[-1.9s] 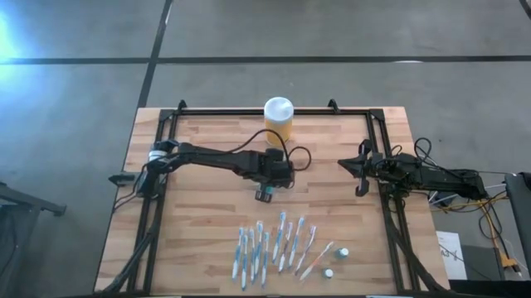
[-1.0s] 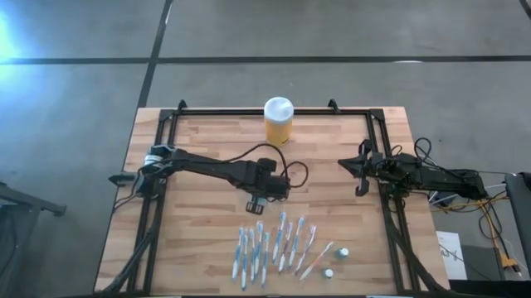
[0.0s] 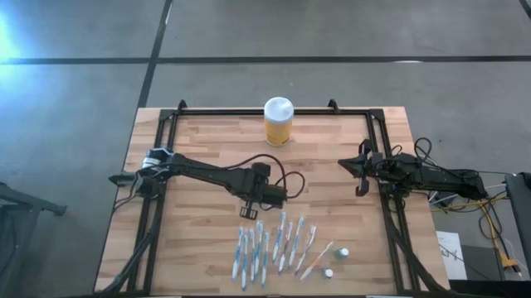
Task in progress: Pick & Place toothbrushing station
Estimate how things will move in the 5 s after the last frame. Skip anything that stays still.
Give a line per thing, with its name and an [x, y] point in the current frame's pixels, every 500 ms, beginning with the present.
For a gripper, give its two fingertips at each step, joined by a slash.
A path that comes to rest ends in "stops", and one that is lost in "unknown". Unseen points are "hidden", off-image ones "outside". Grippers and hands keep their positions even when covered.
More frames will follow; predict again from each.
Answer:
robot's left gripper: [258, 190]/[258, 190] [259, 188]/[259, 188] [255, 179]/[255, 179] [236, 191]/[236, 191] [228, 187]/[228, 187] [228, 189]/[228, 189] [232, 191]/[232, 191] [235, 194]/[235, 194] stops
robot's right gripper: [338, 162]/[338, 162] [338, 162]/[338, 162] [338, 162]/[338, 162] [331, 164]/[331, 164] [315, 187]/[315, 187] [295, 212]/[295, 211] [288, 211]/[288, 211] [285, 204]/[285, 203] [284, 198]/[284, 198] [284, 191]/[284, 191] [286, 190]/[286, 190]

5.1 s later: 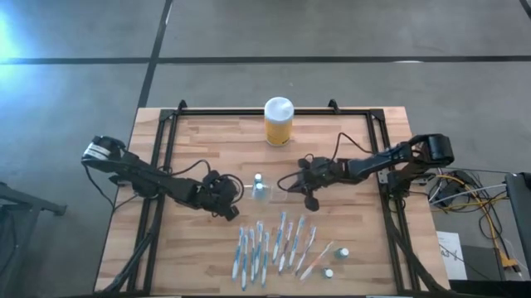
robot's left gripper: [239, 194]/[240, 194] [243, 193]/[243, 193] [245, 191]/[245, 191] [240, 191]/[240, 192] [230, 177]/[230, 177] [211, 170]/[211, 170] [210, 174]/[210, 175] [211, 178]/[211, 179] [211, 181]/[211, 182] stops
robot's right gripper: [288, 191]/[288, 191] [294, 190]/[294, 190] [295, 191]/[295, 191] [307, 188]/[307, 188] [321, 177]/[321, 177] [339, 175]/[339, 175] [354, 197]/[354, 197] [342, 232]/[346, 227] [340, 249]/[351, 240] [341, 257]/[353, 248] [339, 258]/[349, 250]

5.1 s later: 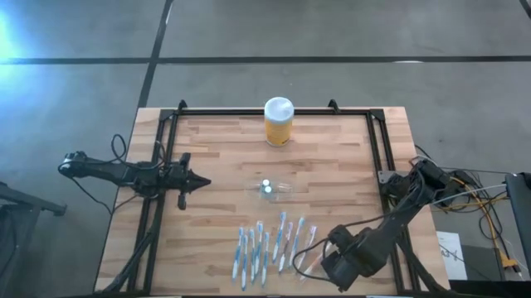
robot's right gripper: [340, 258]/[350, 250] [339, 258]/[349, 251] [340, 257]/[347, 252] [342, 256]/[346, 252] [329, 237]/[332, 232] [322, 196]/[324, 191] [301, 175]/[301, 170] [285, 175]/[283, 170] [281, 177]/[279, 172] [280, 179]/[277, 175] [279, 180]/[276, 176]

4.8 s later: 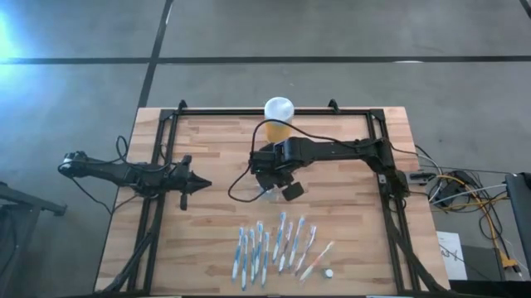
robot's right gripper: [277, 179]/[275, 175] [278, 181]/[275, 177] [279, 184]/[276, 180] [278, 183]/[276, 179] [276, 183]/[272, 176] [285, 179]/[282, 170] [298, 191]/[296, 182] [329, 197]/[330, 193] [325, 231]/[325, 230] [327, 255]/[330, 248] [325, 273]/[337, 264]

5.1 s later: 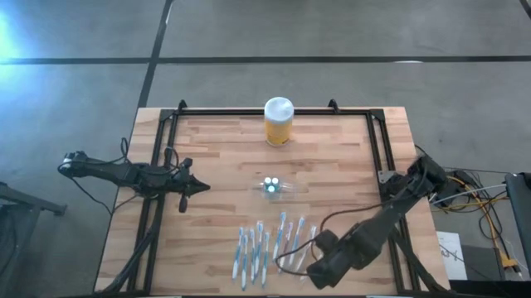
robot's right gripper: [323, 276]/[336, 267] [323, 275]/[337, 268] [326, 279]/[340, 272] [326, 276]/[339, 269] [326, 275]/[336, 269] [329, 273]/[334, 269] [329, 272]/[332, 268] [307, 223]/[308, 218] [312, 186]/[312, 181] [320, 196]/[320, 191] [325, 183]/[324, 178]

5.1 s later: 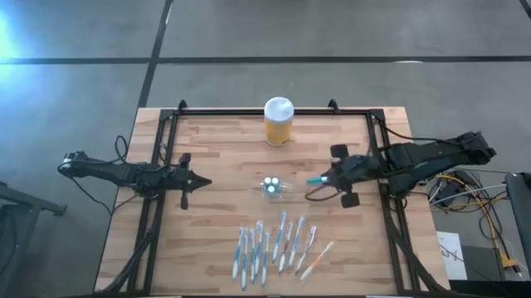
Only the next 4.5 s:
small blue mouthwash bottle: [316, 180] hidden hidden hidden hidden hidden hidden hidden [271, 191] [271, 191]
robot's right gripper: [322, 183]/[321, 178] [300, 181]/[298, 176] [284, 184]/[281, 180] [282, 184]/[279, 181] [279, 185]/[276, 182] [280, 188]/[277, 184] [282, 188]/[277, 183] [286, 187]/[281, 180] [291, 182]/[288, 174] [308, 173]/[308, 171]

